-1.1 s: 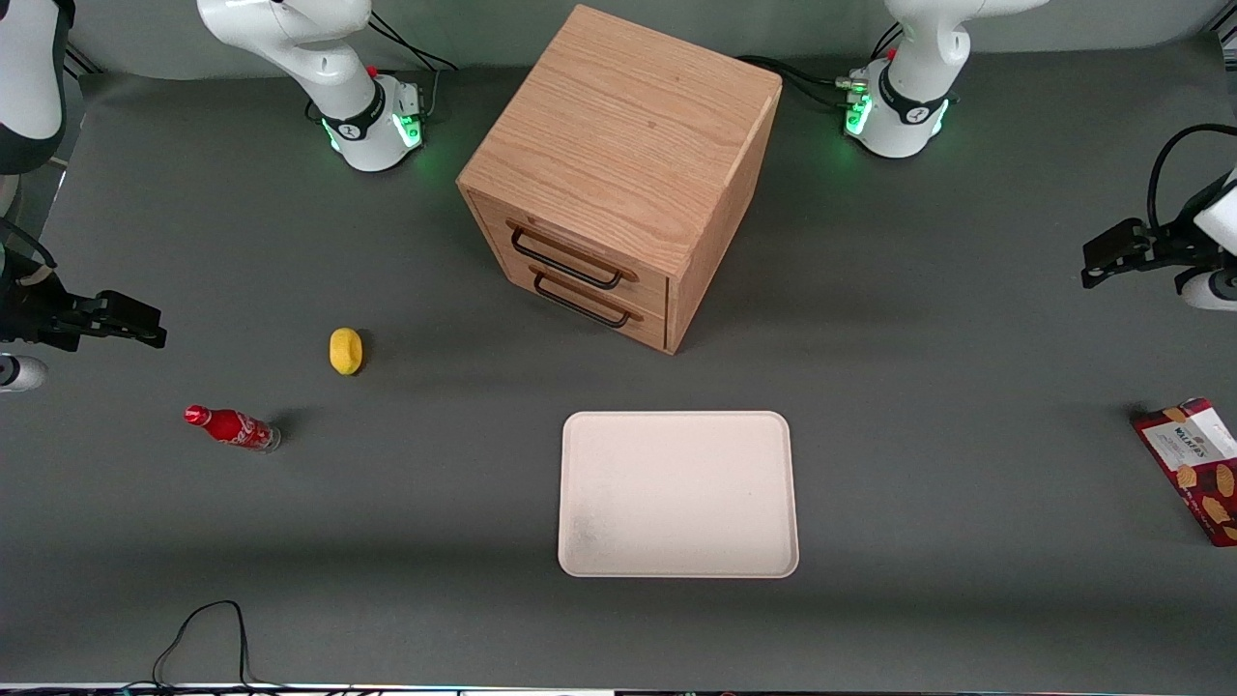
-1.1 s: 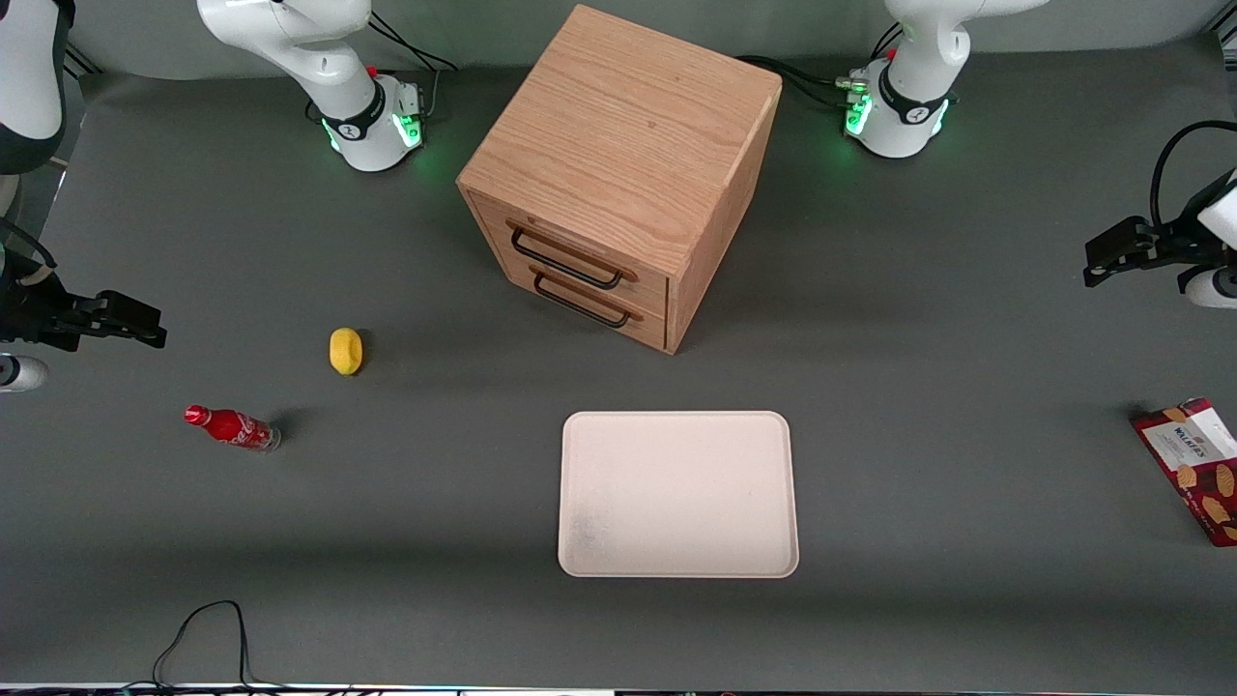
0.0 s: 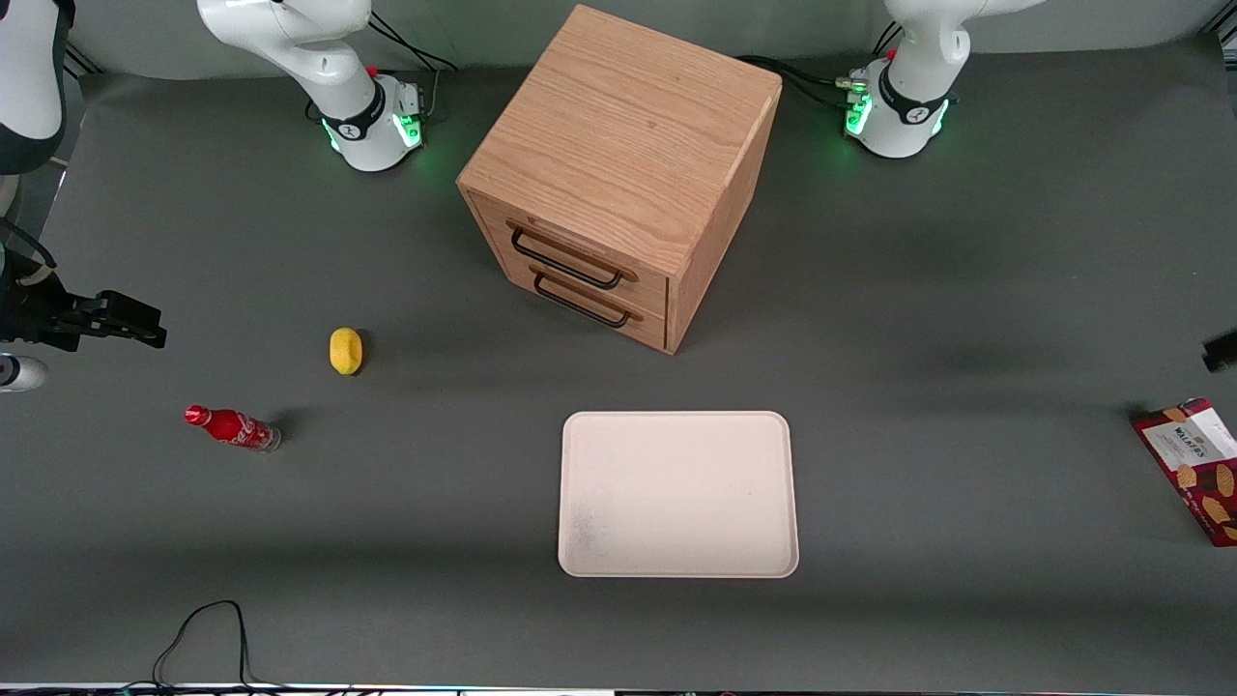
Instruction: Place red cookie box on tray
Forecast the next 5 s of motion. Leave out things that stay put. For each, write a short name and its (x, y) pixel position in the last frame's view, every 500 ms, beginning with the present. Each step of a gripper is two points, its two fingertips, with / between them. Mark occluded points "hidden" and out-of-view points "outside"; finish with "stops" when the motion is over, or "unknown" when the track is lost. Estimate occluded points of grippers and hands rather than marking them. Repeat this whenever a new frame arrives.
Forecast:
red cookie box: (1206, 472) (1206, 472) (1206, 472) (1205, 471) (1176, 458) (1146, 444) (1106, 432) (923, 448) (813, 471) (786, 486) (775, 487)
gripper: (1211, 364)/outside outside outside (1209, 485)/outside (1227, 482)/(1234, 479) (1209, 467)/(1216, 466) (1094, 443)/(1102, 445) (874, 438)/(882, 439) (804, 494)/(810, 495) (780, 493)/(787, 493) (772, 496)/(782, 495)

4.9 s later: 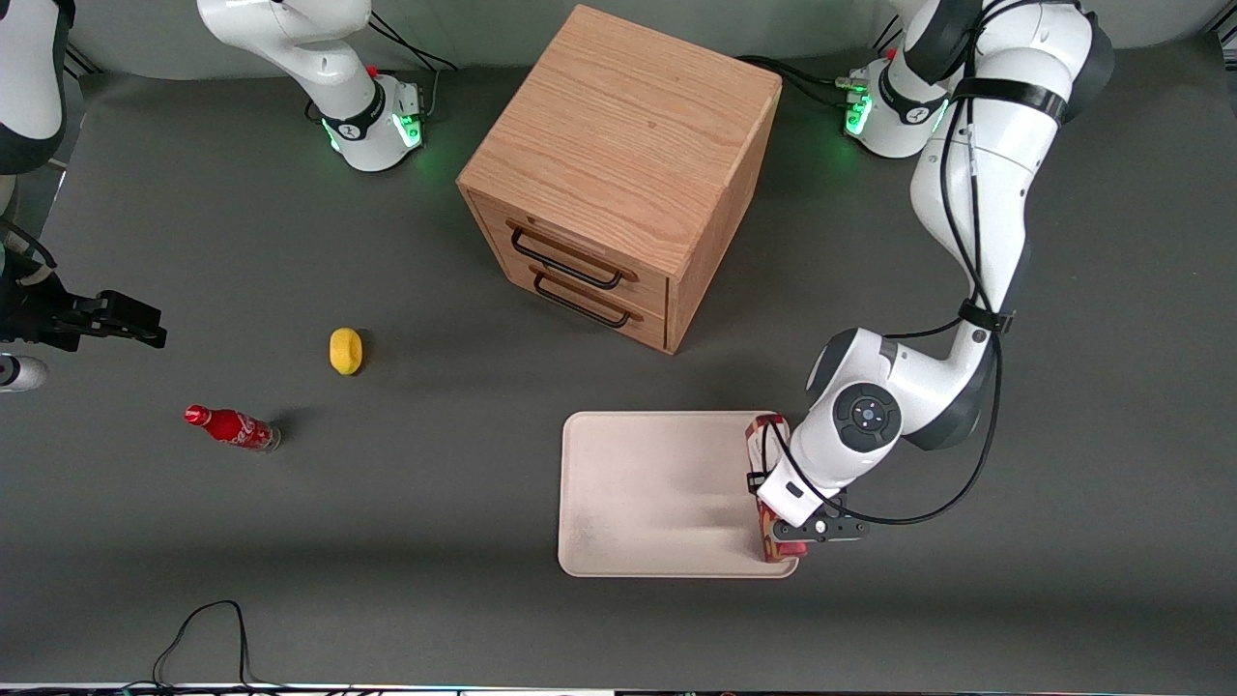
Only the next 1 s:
gripper: (772, 496)/(782, 495) (774, 496)/(824, 493) (899, 401)/(969, 390)

